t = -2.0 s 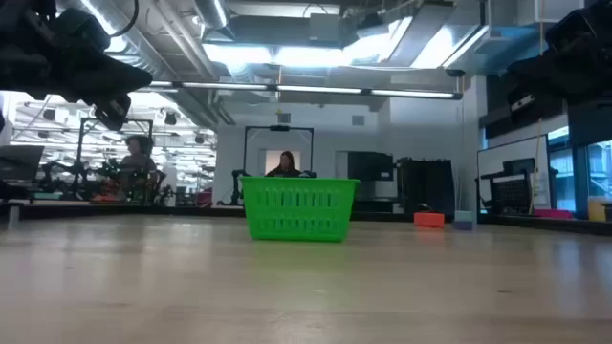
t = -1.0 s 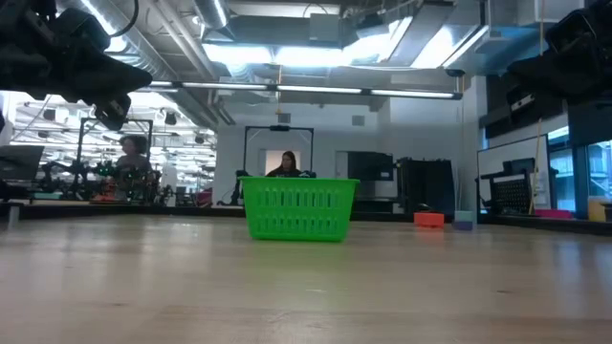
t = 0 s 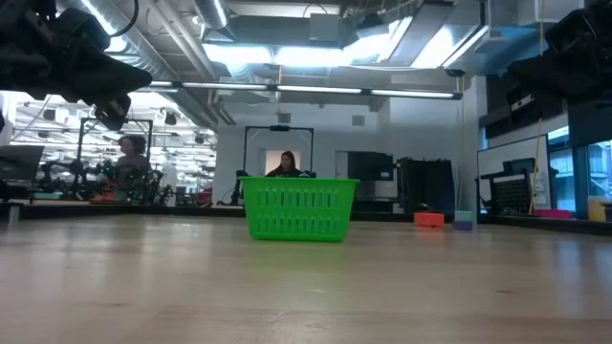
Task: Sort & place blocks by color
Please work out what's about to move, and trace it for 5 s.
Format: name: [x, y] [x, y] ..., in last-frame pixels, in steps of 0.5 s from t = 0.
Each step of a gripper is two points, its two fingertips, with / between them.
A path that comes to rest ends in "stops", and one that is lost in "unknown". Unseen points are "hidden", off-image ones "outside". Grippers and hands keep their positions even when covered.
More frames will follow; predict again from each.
robot's left gripper: [152, 81]/[152, 81] [152, 81]/[152, 81] [152, 81]/[152, 81] [152, 81]/[152, 81] [152, 81]/[152, 81] [152, 81]/[152, 81] [152, 81]/[152, 81] [152, 81]/[152, 81] [152, 81]/[152, 81] [161, 67]/[161, 67] outside
robot's right gripper: [510, 71]/[507, 73] [510, 71]/[507, 73] [510, 70]/[507, 73] [510, 71]/[507, 73] [510, 71]/[507, 73] [508, 72]/[505, 74] [501, 40]/[499, 43] outside outside outside outside

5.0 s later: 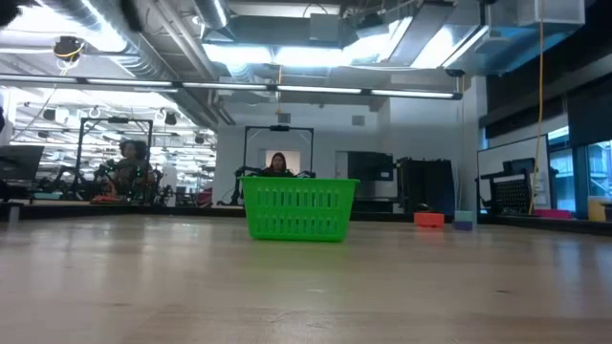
purple block: [463, 226] [463, 226] [463, 226] [465, 226] [467, 226] [469, 226] [450, 186] [435, 154] hidden hidden hidden
robot's left gripper: outside outside outside outside outside outside outside outside [246, 8]/outside outside outside
robot's right gripper: outside outside [430, 79]/[447, 90] [458, 193]/[489, 193] [455, 222]/[487, 223] [464, 228]/[484, 228] [488, 216]/[500, 213] [414, 132]/[422, 137] [364, 45]/[367, 55] outside outside

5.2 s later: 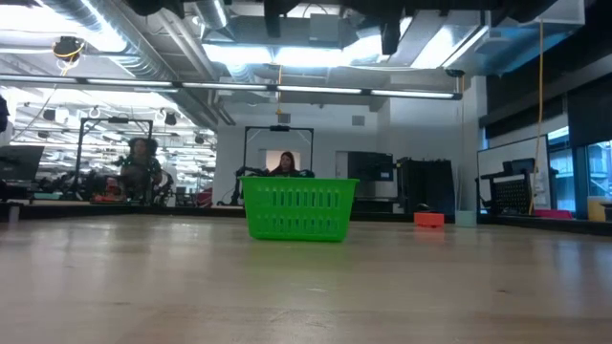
purple block: hidden hidden hidden [286, 5] hidden hidden [300, 124] [299, 158] [297, 214] [297, 224] [297, 226]
robot's left gripper: outside outside outside outside outside outside [298, 72]/[302, 65] [303, 175]/[310, 171] [285, 196]/[295, 193] [286, 195]/[297, 192] [285, 191]/[304, 185]
robot's right gripper: outside outside outside outside/[366, 26] outside stops

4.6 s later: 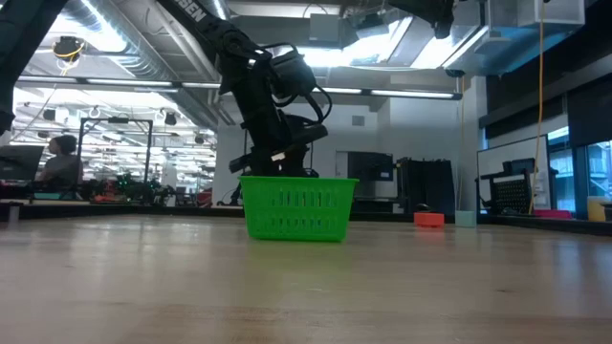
robot's left gripper: [287, 195]/[299, 191] [288, 179]/[306, 171] [289, 33]/[298, 13] outside outside stops
robot's right gripper: outside/[388, 2] outside/[388, 2] outside/[388, 2] outside/[388, 0] outside outside outside/[518, 62] outside outside outside outside

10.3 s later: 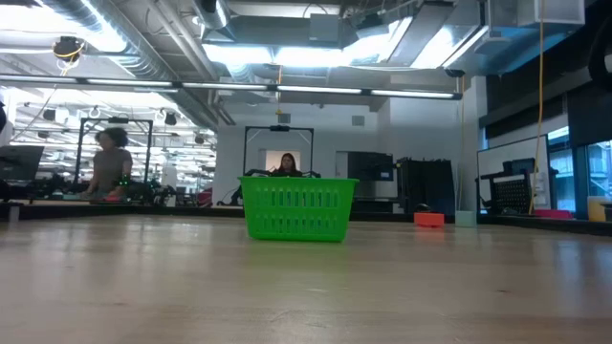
purple block: hidden hidden [585, 75] [497, 62] [426, 46] [382, 25] [343, 24] [324, 100] [305, 177] [300, 219] [300, 219]
robot's right gripper: outside outside [602, 69]/[603, 93] [509, 64]/[502, 89] [370, 5]/[364, 25] outside/[341, 1] outside/[340, 6] [303, 85]/[308, 93] [301, 172]/[311, 178] [301, 178]/[314, 186] [298, 176]/[316, 188]

